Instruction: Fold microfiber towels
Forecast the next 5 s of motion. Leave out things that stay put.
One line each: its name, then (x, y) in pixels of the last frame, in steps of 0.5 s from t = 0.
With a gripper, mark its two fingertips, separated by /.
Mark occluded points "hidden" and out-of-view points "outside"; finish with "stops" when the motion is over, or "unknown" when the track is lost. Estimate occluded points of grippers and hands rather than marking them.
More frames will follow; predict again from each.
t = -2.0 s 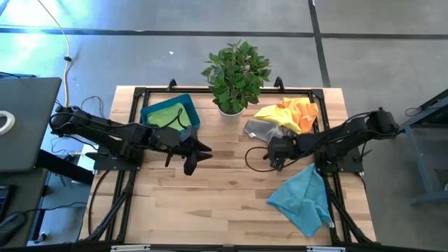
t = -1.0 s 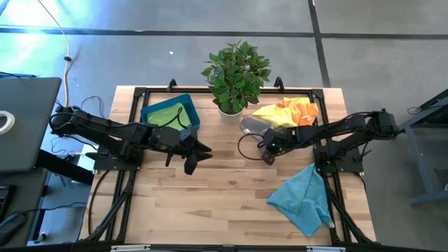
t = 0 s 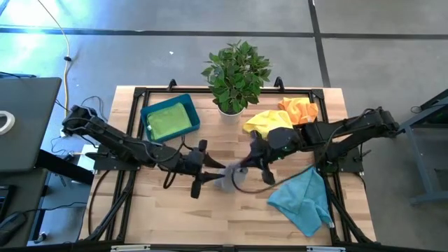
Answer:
gray microfiber towel: (230, 177) (230, 174) (230, 169) (230, 166) (230, 169) (228, 194) (226, 197) (226, 182) (225, 168) (227, 166) (228, 162)
robot's left gripper: (226, 168)/(226, 175) (234, 170)/(234, 177) (234, 171)/(234, 178) (234, 163)/(234, 170) (233, 170)/(233, 170) (219, 191)/(219, 191) (211, 192)/(211, 192) (219, 158)/(219, 158) (214, 150)/(214, 150) (224, 152)/(224, 152) (228, 147)/(228, 147)
robot's right gripper: (240, 166)/(240, 166) (237, 163)/(237, 163) (235, 159)/(235, 159) (232, 155)/(232, 155) (229, 157)/(229, 156) (247, 177)/(244, 168) (224, 185)/(221, 177) (234, 176)/(235, 168) (241, 178)/(244, 173) (241, 177)/(243, 172) (240, 175)/(243, 169)

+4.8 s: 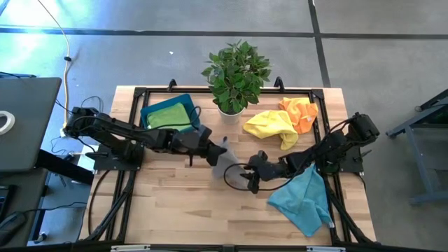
gray microfiber towel: (228, 165) (229, 156) (227, 155) (228, 161) (240, 175) (249, 183) stops
robot's left gripper: (227, 150)/(227, 150) (228, 145)/(228, 145) (226, 145)/(226, 145) (217, 156)/(217, 157) (209, 155)/(211, 162) (235, 166)/(235, 174) (248, 170)/(249, 178) (265, 165)/(266, 174) (264, 170)/(264, 178) (254, 167)/(254, 172) (245, 171)/(245, 174)
robot's right gripper: (241, 175)/(243, 169) (240, 176)/(242, 171) (240, 176)/(240, 175) (244, 185)/(244, 185) (253, 198)/(253, 198) (267, 202)/(267, 202) (277, 190)/(277, 190) (269, 184)/(269, 184) (262, 182)/(262, 182) (265, 183)/(265, 183) (265, 184)/(265, 184)

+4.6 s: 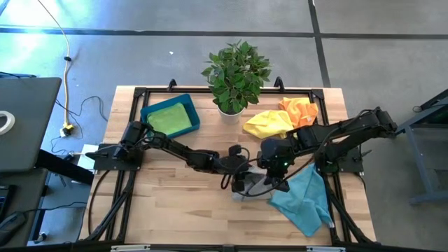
gray microfiber towel: (253, 184) (251, 183) (250, 182) (239, 168) (234, 151) (228, 152) (226, 145) (224, 139) (225, 152) (227, 174) (228, 180)
robot's left gripper: (252, 167)/(252, 172) (243, 171)/(243, 174) (232, 167)/(232, 167) (215, 147)/(215, 147) (216, 138)/(216, 138) (204, 143)/(204, 143) (199, 136)/(199, 136) (196, 126)/(196, 126) (200, 168)/(200, 168) (204, 203)/(204, 203) (206, 195)/(206, 195)
robot's right gripper: (265, 184)/(265, 184) (265, 183)/(265, 183) (266, 182)/(266, 182) (266, 165)/(266, 165) (267, 149)/(267, 149) (264, 151)/(264, 151) (266, 142)/(266, 142) (263, 124)/(263, 124) (258, 159)/(258, 159) (260, 197)/(260, 197) (258, 190)/(258, 190)

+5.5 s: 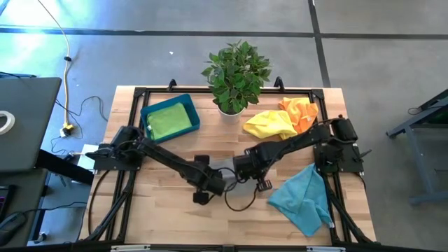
robot's left gripper: (204, 178)/(204, 178) (204, 166)/(204, 166) (203, 164)/(203, 165) (198, 152)/(198, 159) (184, 149)/(183, 156) (194, 163)/(197, 170) (197, 166)/(199, 171) stops
robot's right gripper: (255, 175)/(255, 175) (255, 165)/(255, 165) (253, 164)/(252, 160) (259, 164)/(259, 158) (273, 161)/(274, 155) (259, 168)/(263, 165) (255, 172)/(258, 168) (258, 163)/(262, 160) stops

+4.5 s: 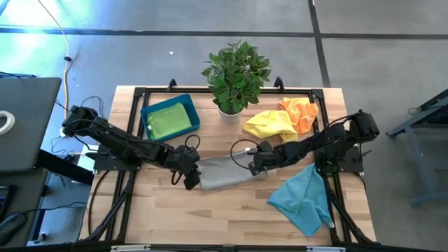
gray microfiber towel: (230, 171) (230, 171) (230, 171) (231, 170) (236, 170) (253, 169) (254, 170) (248, 171) (241, 171) (237, 171) (256, 167)
robot's left gripper: (198, 168)/(201, 174) (198, 169)/(200, 174) (198, 169)/(200, 174) (198, 169)/(200, 174) (198, 168)/(201, 174) (198, 169)/(201, 174) (205, 170)/(208, 175) (201, 162)/(202, 167) (193, 152)/(194, 158) stops
robot's right gripper: (255, 165)/(261, 162) (258, 163)/(264, 160) (256, 164)/(262, 161) (259, 163)/(261, 162) (263, 162)/(263, 162) (282, 157)/(282, 157) (272, 161)/(272, 161) (257, 164)/(257, 164) (239, 169)/(239, 169) (258, 159)/(258, 159) (272, 153)/(272, 153)

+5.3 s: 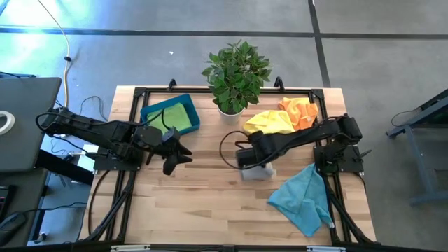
gray microfiber towel: (257, 166) (256, 166) (255, 166) (254, 166) (253, 164) (253, 164) (254, 163) (254, 163) (255, 163) (254, 163) (247, 166)
robot's left gripper: (192, 154)/(193, 160) (192, 154)/(192, 160) (192, 154)/(192, 160) (191, 155)/(191, 161) (191, 156)/(191, 162) (191, 154)/(192, 160) (205, 158)/(206, 164) (226, 166)/(229, 169) (238, 171)/(244, 172) (250, 161)/(257, 166) (236, 164)/(241, 172)
robot's right gripper: (258, 154)/(258, 154) (249, 163)/(249, 163) (245, 163)/(250, 160) (258, 161)/(264, 156) (253, 180)/(257, 173) (256, 182)/(259, 175) (263, 174)/(266, 167) (272, 172)/(276, 166) (275, 174)/(278, 167) stops

